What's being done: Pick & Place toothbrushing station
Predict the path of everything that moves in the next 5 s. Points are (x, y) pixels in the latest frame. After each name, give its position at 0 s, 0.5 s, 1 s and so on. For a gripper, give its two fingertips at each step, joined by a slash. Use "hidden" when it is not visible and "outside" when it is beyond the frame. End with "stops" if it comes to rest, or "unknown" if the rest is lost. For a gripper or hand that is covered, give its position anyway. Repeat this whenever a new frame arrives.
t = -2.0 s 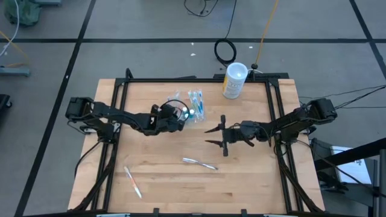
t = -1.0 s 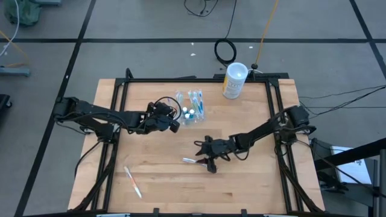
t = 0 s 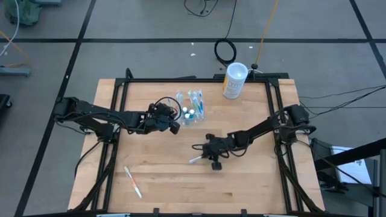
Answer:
white and grey toothbrush: (205, 156) (198, 124) (201, 105) (198, 103) (195, 101) (195, 101) (193, 106) (193, 110) (195, 114) stops
robot's left gripper: (174, 112)/(177, 113) (175, 112)/(177, 114) (176, 112)/(178, 113) (176, 112)/(179, 114) (176, 112)/(179, 114) (176, 112)/(179, 114) (177, 112)/(179, 114) (183, 114)/(184, 117) (189, 107)/(193, 115) (192, 112)/(193, 113) (193, 116)/(193, 117)
robot's right gripper: (201, 157)/(201, 157) (196, 123)/(196, 123) (198, 103)/(198, 103) (194, 101)/(194, 101) (195, 99)/(195, 99) (195, 101)/(195, 101) (191, 103)/(191, 103) (192, 112)/(192, 112) (196, 113)/(196, 113) (196, 114)/(196, 114) (195, 122)/(195, 116)

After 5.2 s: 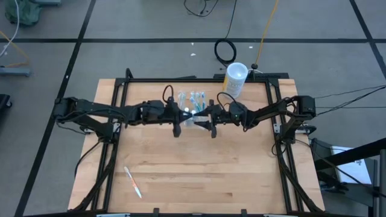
white and grey toothbrush: (193, 114) (192, 114) (191, 114) (191, 112) (196, 103) (197, 103) (196, 103) (197, 106) (199, 107) (202, 108) (203, 108)
robot's left gripper: (192, 115)/(192, 116) (192, 115)/(192, 115) (191, 113)/(191, 114) (191, 111)/(192, 115) (189, 106)/(191, 110) (190, 104)/(192, 108) (190, 106)/(192, 110) (190, 107)/(192, 111) (190, 107)/(192, 111) (190, 107)/(192, 111) (188, 112)/(190, 116)
robot's right gripper: (194, 122)/(194, 115) (188, 121)/(188, 115) (189, 118)/(189, 117) (190, 113)/(190, 112) (194, 99)/(194, 99) (197, 93)/(197, 93) (193, 100)/(193, 99) (194, 101)/(194, 100) (199, 104)/(199, 104) (202, 104)/(204, 103) (203, 106)/(206, 103)

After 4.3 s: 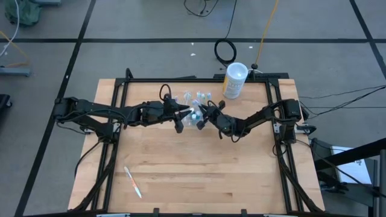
orange and white toothbrush: (133, 182) (133, 182) (133, 182) (133, 182) (133, 182) (133, 182) hidden hidden hidden (186, 106) (186, 107)
robot's left gripper: (190, 107)/(192, 111) (190, 107)/(192, 111) (177, 129)/(179, 132) (142, 157)/(146, 158) (123, 177)/(128, 177) (124, 177)/(128, 177) (130, 173)/(132, 174) (155, 161)/(155, 161) (180, 120)/(180, 120) (185, 104)/(185, 104) (187, 112)/(187, 112)
robot's right gripper: (199, 106)/(200, 105) (202, 105)/(205, 102) (206, 111)/(210, 106) (215, 111)/(219, 106) stops

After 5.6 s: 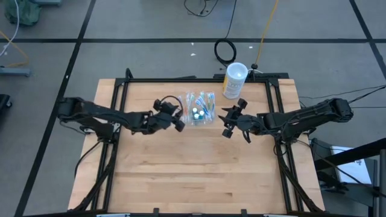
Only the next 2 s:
robot's left gripper: (180, 106)/(184, 109) (161, 109)/(162, 110) (155, 125)/(155, 125) stops
robot's right gripper: (219, 115)/(222, 109) (232, 129)/(232, 128) (246, 138)/(246, 138) (247, 138)/(247, 138) (244, 133)/(244, 133)

